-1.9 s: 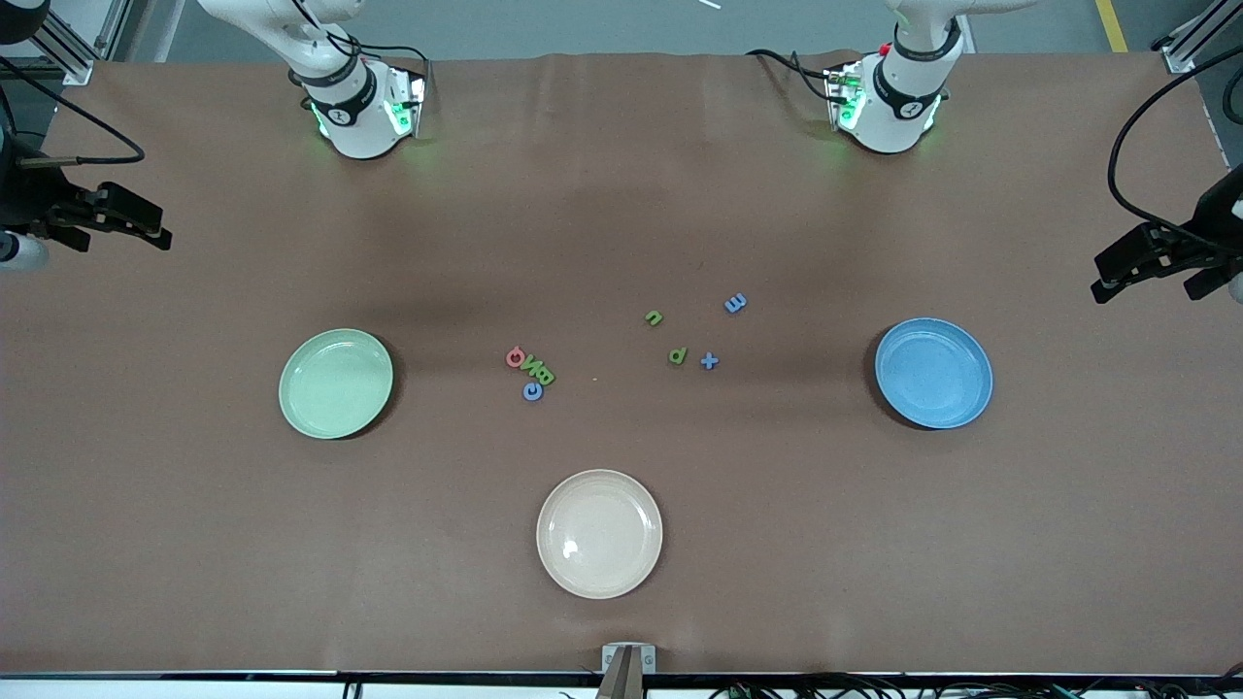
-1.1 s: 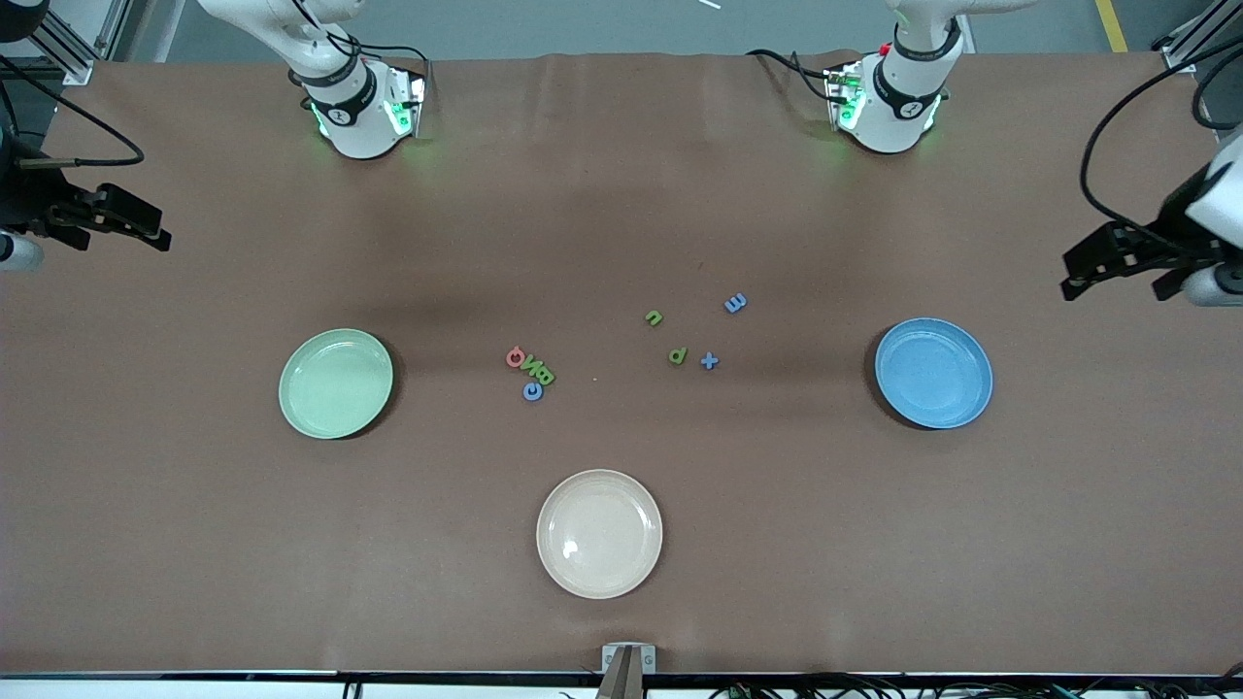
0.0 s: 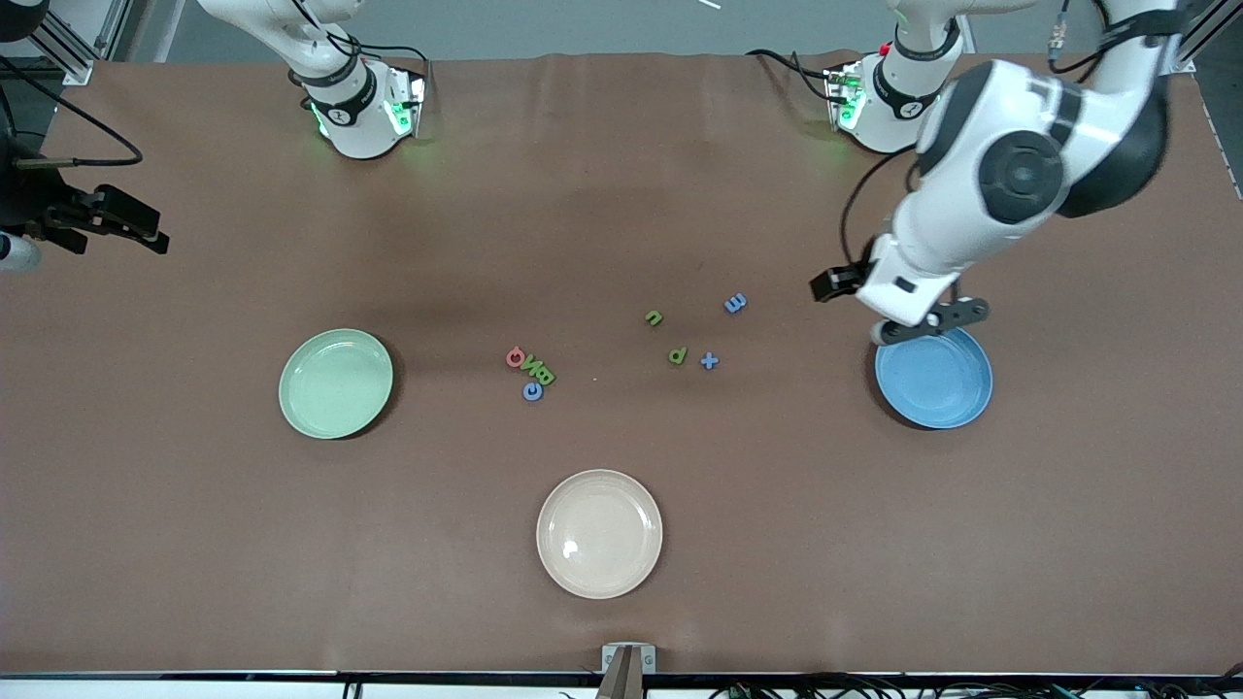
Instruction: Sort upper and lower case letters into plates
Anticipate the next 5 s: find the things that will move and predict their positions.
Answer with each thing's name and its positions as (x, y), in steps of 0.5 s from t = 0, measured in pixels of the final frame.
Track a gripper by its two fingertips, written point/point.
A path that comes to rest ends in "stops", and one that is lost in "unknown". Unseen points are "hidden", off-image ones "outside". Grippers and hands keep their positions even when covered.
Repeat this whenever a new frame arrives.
robot's left gripper: (822, 297)/(882, 281) (758, 300)/(803, 270) (728, 302)/(764, 270) (722, 309)/(757, 279) (722, 321)/(755, 291) (724, 321)/(749, 299) stops
robot's right gripper: (89, 247)/(164, 247) (88, 247)/(164, 247) (88, 247)/(164, 247) (87, 247)/(163, 247) (87, 253)/(162, 253) (111, 309)/(181, 311) (227, 358)/(287, 369) (377, 381)/(428, 403) (445, 386)/(491, 408) (501, 385)/(539, 405) (515, 383)/(550, 402)

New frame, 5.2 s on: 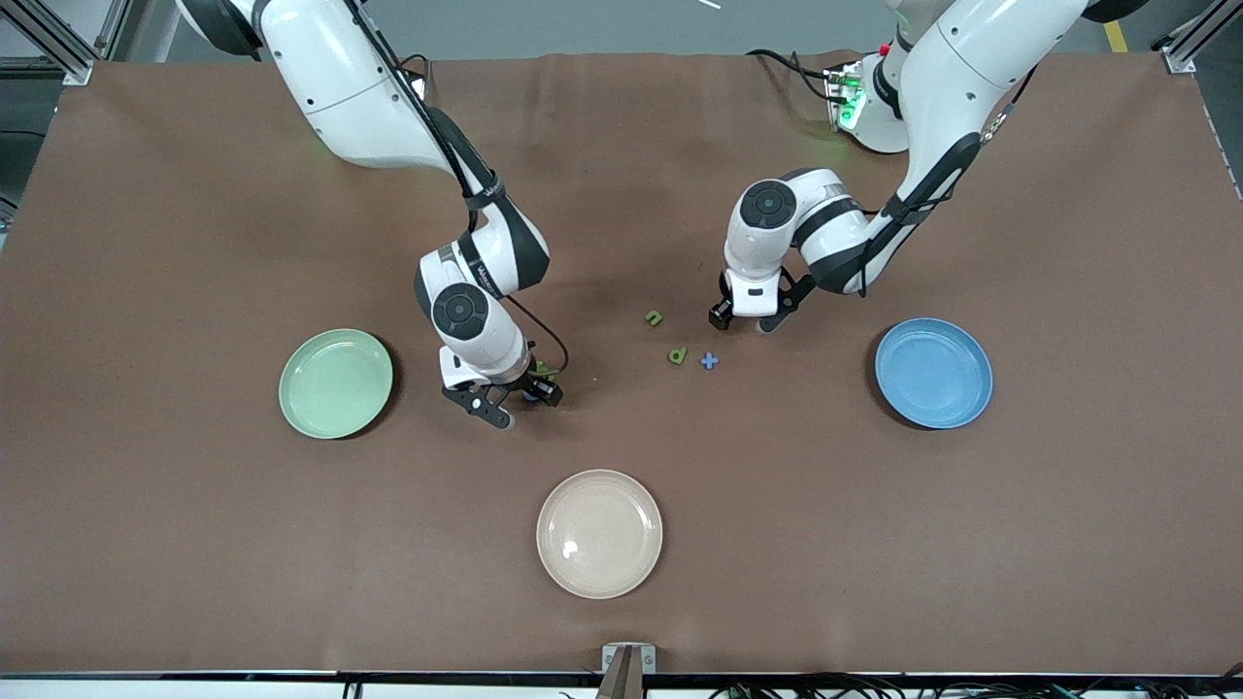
blue letter G: (532, 390) (532, 390) hidden hidden hidden hidden (336, 375) stops
robot's left gripper: (722, 325)/(746, 301) (718, 322)/(741, 299) (720, 319)/(733, 305) (714, 309)/(729, 296) (795, 302)/(817, 292) (906, 314)/(931, 310) (934, 332)/(958, 331) (939, 345)/(962, 344) (924, 351)/(946, 351) stops
robot's right gripper: (515, 381)/(549, 400) (526, 387)/(541, 396) (473, 386)/(490, 394) (378, 382)/(398, 386) (317, 373)/(336, 376) (317, 366)/(335, 368) (309, 366)/(346, 371) (344, 370)/(393, 374) (426, 363)/(474, 368) (449, 370)/(495, 377) (474, 359)/(519, 368)

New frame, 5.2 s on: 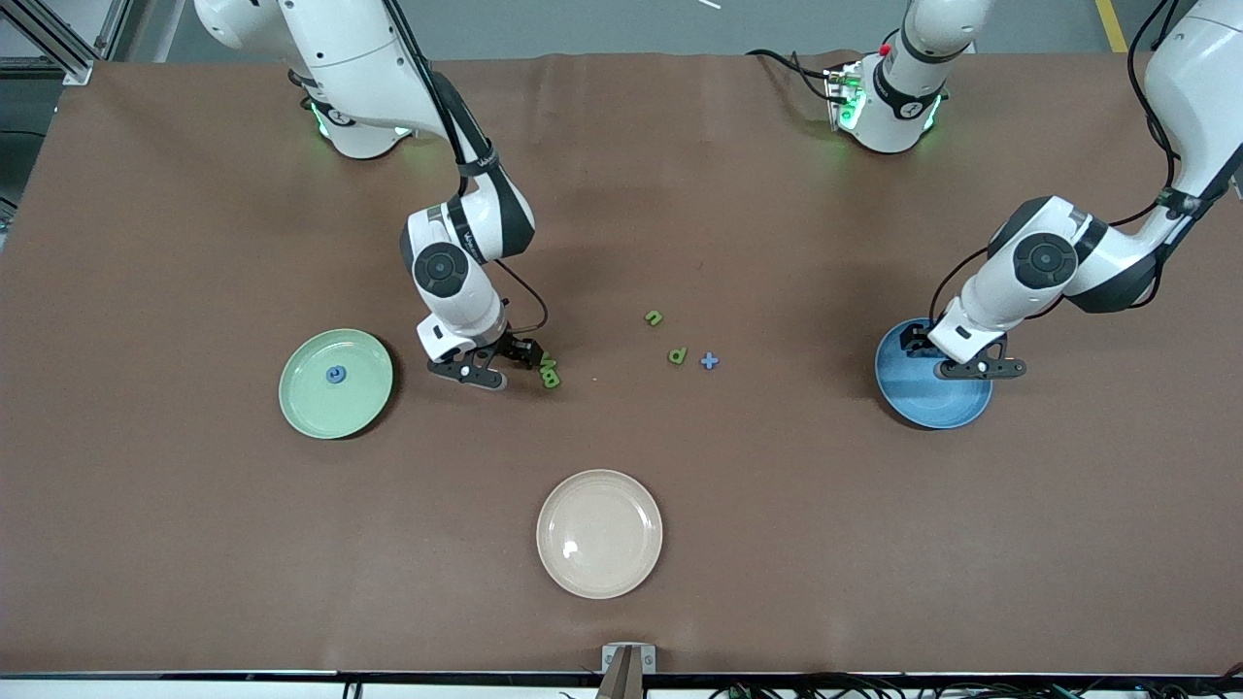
robot's left gripper: (912, 353)/(953, 352) (832, 334)/(882, 322) (731, 328)/(777, 306) (697, 341)/(741, 318) (680, 353)/(725, 335) (678, 352)/(727, 345) (692, 362)/(741, 363) (691, 364)/(739, 365) stops
robot's right gripper: (483, 353)/(528, 364) (491, 349)/(533, 360) (507, 354)/(527, 359) (466, 364)/(483, 368) (358, 379)/(378, 380) (325, 383)/(344, 384) (353, 378)/(371, 380) (345, 376)/(376, 378) (354, 375)/(402, 380) (428, 364)/(475, 377) (484, 369)/(532, 380)

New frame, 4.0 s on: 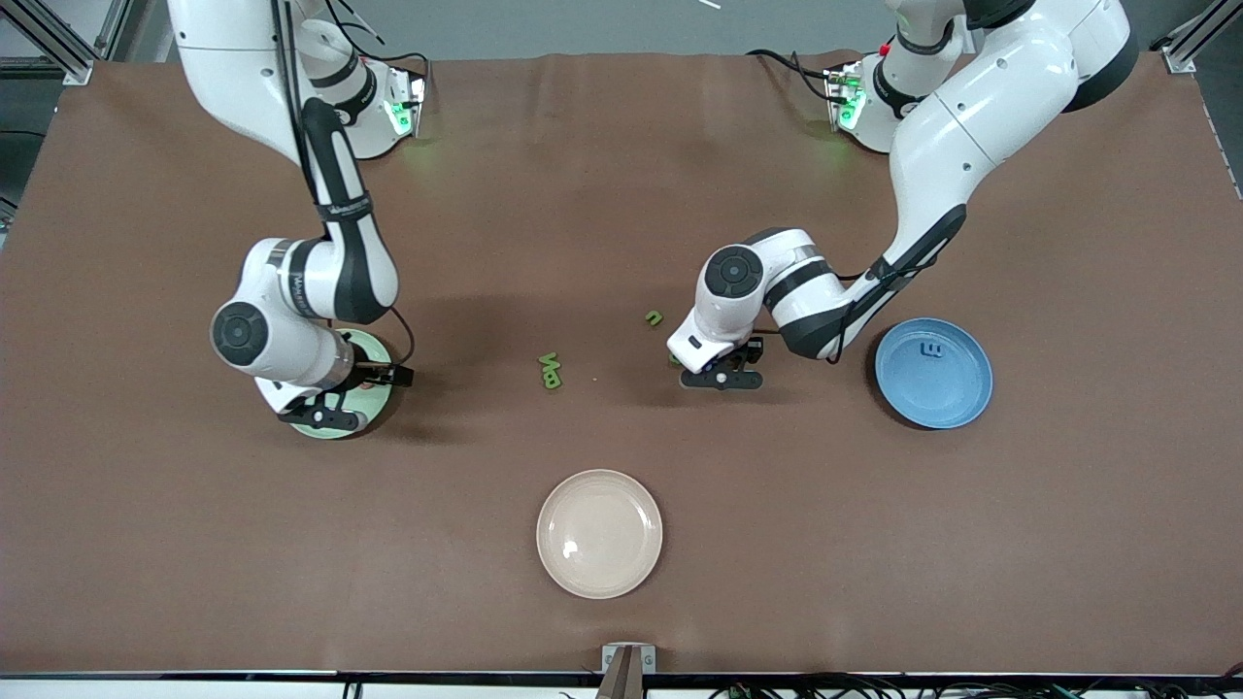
robot's left gripper: (694, 364)/(732, 365) (694, 364)/(732, 364) (694, 364)/(731, 364) (695, 365)/(725, 364) (698, 365)/(718, 365) (699, 365)/(717, 365) (717, 367)/(735, 366) (815, 375)/(835, 376) (921, 385)/(942, 388) (950, 378)/(970, 382) (954, 381)/(972, 386)
robot's right gripper: (357, 374)/(406, 380) (431, 363)/(478, 377) (487, 370)/(535, 380) (529, 377)/(575, 380) (536, 381)/(570, 381) (548, 380)/(564, 380) (486, 389)/(501, 388) (357, 404)/(373, 400) (301, 402)/(316, 398) (333, 404)/(347, 400) (333, 403)/(347, 399)

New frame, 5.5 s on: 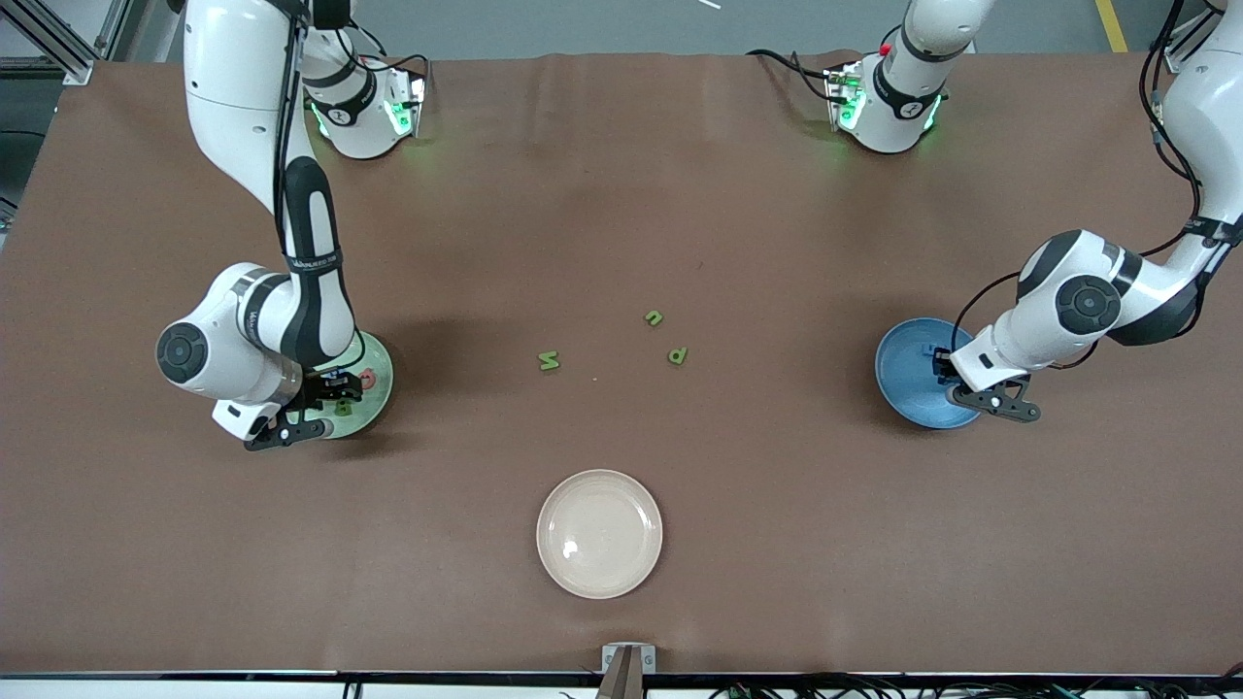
green letter N: (550, 361) (550, 361) (550, 361) (550, 361) hidden hidden hidden hidden (315, 357) (327, 357) (346, 357)
robot's left gripper: (944, 381)/(962, 385) (944, 381)/(968, 387) (896, 370)/(944, 376) (764, 348)/(819, 355) (674, 337)/(725, 344) (658, 348)/(703, 354) (648, 347)/(687, 354) (659, 354)/(684, 359) (663, 356)/(681, 359) (665, 357)/(680, 359) (683, 361)/(699, 363)
robot's right gripper: (322, 404)/(357, 395) (368, 383)/(416, 380) (455, 359)/(505, 358) (507, 349)/(549, 349) (522, 353)/(556, 354) (530, 356)/(557, 356) (528, 362)/(545, 363) (427, 369)/(446, 368) (310, 353)/(328, 348) (317, 352)/(335, 347) (335, 353)/(352, 349)

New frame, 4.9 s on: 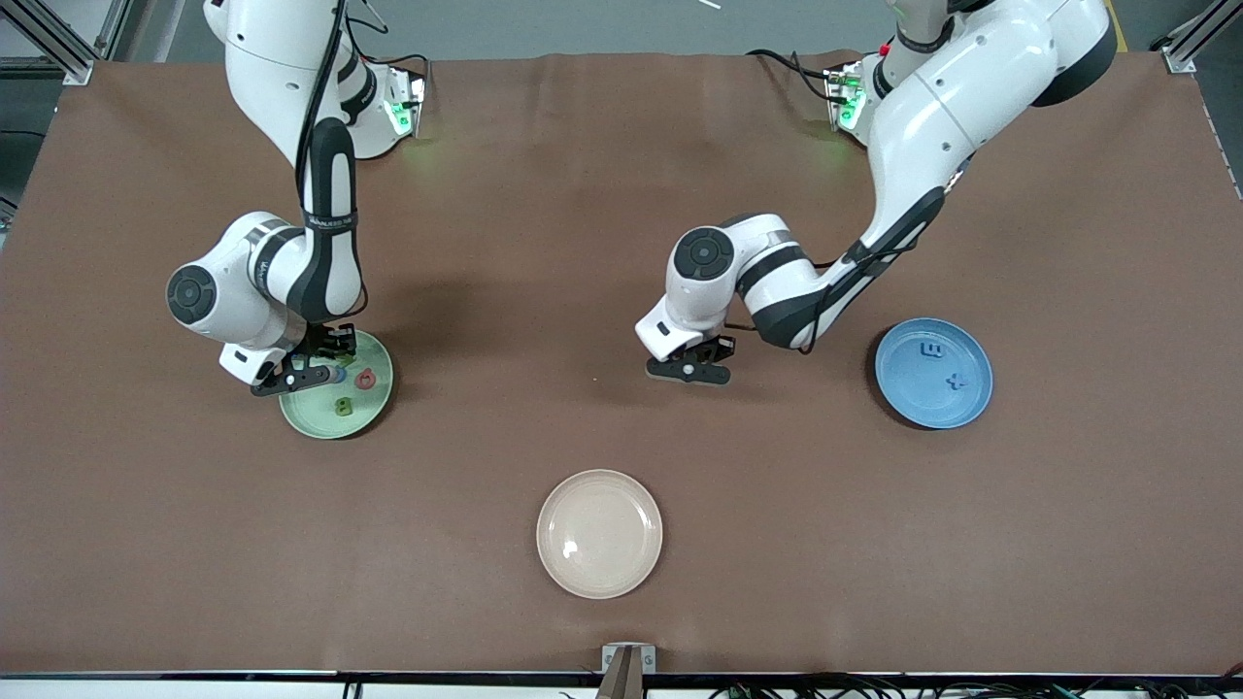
robot's left gripper: (681, 361)/(695, 363) (763, 357)/(779, 359) (879, 359)/(895, 362) (903, 368)/(919, 372) (902, 371)/(917, 375) (904, 371)/(919, 375) (896, 371)/(925, 378) (850, 354)/(903, 363) (753, 329)/(806, 321) (675, 322)/(722, 299) (651, 336)/(691, 306)
robot's right gripper: (335, 353)/(352, 349) (333, 353)/(363, 345) (319, 362)/(366, 350) (269, 374)/(318, 364) (229, 369)/(281, 365) (189, 379)/(246, 380) (180, 385)/(245, 389) (164, 354)/(231, 358) (163, 311)/(231, 313) (162, 305)/(231, 307) (113, 307)/(187, 310)

